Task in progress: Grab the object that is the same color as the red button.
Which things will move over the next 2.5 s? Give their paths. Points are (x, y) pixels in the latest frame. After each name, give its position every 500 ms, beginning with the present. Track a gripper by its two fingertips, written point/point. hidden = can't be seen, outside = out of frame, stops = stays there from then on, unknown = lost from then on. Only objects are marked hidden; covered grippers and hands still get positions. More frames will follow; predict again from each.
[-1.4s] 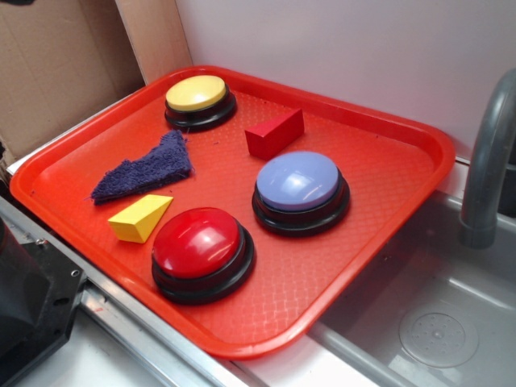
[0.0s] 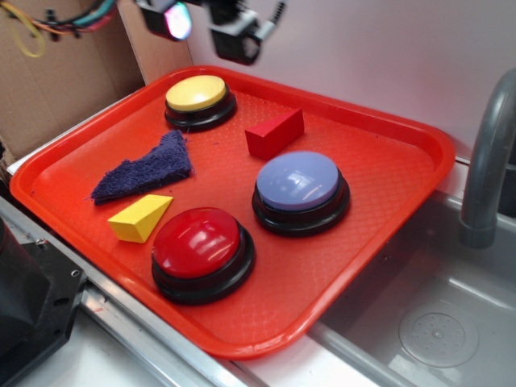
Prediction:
red wedge block: (275, 134) (275, 134) (273, 134) (268, 134) (253, 124) (213, 73)
robot's right gripper: (180, 43)/(236, 59) (229, 78)/(281, 93) (242, 117)/(291, 134) (249, 129)/(286, 142) (247, 134)/(275, 143) (208, 76)/(238, 83)

